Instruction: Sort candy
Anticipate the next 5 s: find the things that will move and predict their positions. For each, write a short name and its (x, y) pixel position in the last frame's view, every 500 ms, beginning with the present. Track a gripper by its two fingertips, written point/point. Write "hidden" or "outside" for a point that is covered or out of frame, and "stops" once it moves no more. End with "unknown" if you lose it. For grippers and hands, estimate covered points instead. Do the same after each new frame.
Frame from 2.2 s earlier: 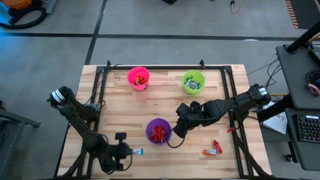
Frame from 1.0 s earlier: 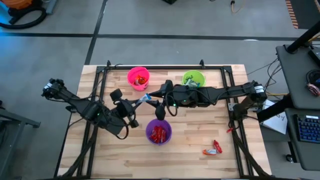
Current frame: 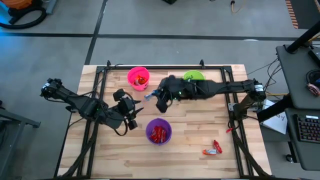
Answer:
blue and white wrapped candy: (150, 94) hidden (189, 81) stops
robot's left gripper: (141, 102)/(143, 107) (134, 83)/(138, 87) (135, 72)/(137, 75) (136, 73)/(138, 76) (137, 73)/(139, 76) (137, 73)/(139, 75) (137, 73)/(139, 76) (137, 73)/(139, 76) (136, 75)/(138, 78) (140, 89)/(141, 93) (138, 106)/(139, 110)
robot's right gripper: (153, 93)/(153, 92) (194, 73)/(195, 73) (195, 71)/(196, 70) (194, 73)/(195, 72) (194, 73)/(195, 72) (193, 72)/(194, 71) (192, 70)/(193, 70) (189, 72)/(193, 70) (190, 93)/(193, 92) (206, 130)/(211, 126) (216, 140)/(222, 136)

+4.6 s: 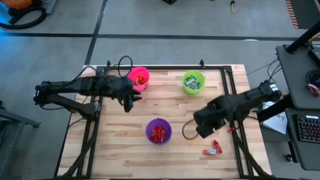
red wrapped candy: (218, 147) (218, 147) (218, 147) (218, 146) (213, 141) (180, 122) (166, 124) (162, 129) stops
robot's left gripper: (141, 94)/(142, 97) (137, 108)/(138, 112) (136, 112)/(137, 116) (138, 115)/(140, 119) (138, 115)/(140, 119) (138, 113)/(140, 118) (136, 106)/(138, 110) stops
robot's right gripper: (209, 133)/(215, 130) (216, 141)/(221, 138) (215, 142)/(219, 139) (213, 145)/(217, 142) (214, 138)/(214, 138) (179, 114)/(179, 114) (164, 118)/(164, 117) (161, 120)/(163, 115) (175, 128)/(178, 125) (205, 149)/(205, 144) (210, 155)/(210, 150)

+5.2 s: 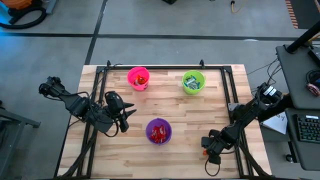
orange wrapped candy: (210, 152) (207, 152) (193, 131) (173, 93) (155, 71) (144, 69) (140, 73) (138, 79) stops
robot's left gripper: (134, 105)/(136, 109) (134, 105)/(136, 109) (134, 105)/(136, 109) (135, 101)/(137, 105) (134, 88)/(137, 92) (130, 79)/(133, 82) (127, 74)/(130, 77) (126, 73)/(129, 76) (127, 80)/(129, 84) (122, 87)/(122, 88) (123, 91)/(123, 92)
robot's right gripper: (210, 154)/(210, 149) (209, 153)/(209, 153) (198, 139)/(198, 139) (174, 90)/(174, 90) (156, 70)/(156, 70) (146, 67)/(146, 67) (144, 72)/(144, 72) (144, 74)/(145, 72) (144, 72)/(145, 70) (156, 75)/(157, 74) (174, 84)/(174, 83)

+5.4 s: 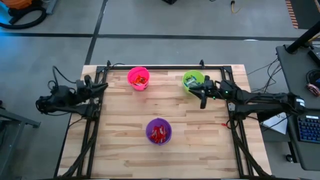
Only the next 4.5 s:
robot's left gripper: (109, 85)/(109, 85) (117, 90)/(117, 90) (124, 94)/(124, 94) (125, 95)/(126, 95) stops
robot's right gripper: (188, 90)/(188, 88) (197, 94)/(197, 92) (202, 87)/(202, 86) (201, 87)/(202, 86) (202, 94)/(202, 93) (201, 104)/(201, 103) stops

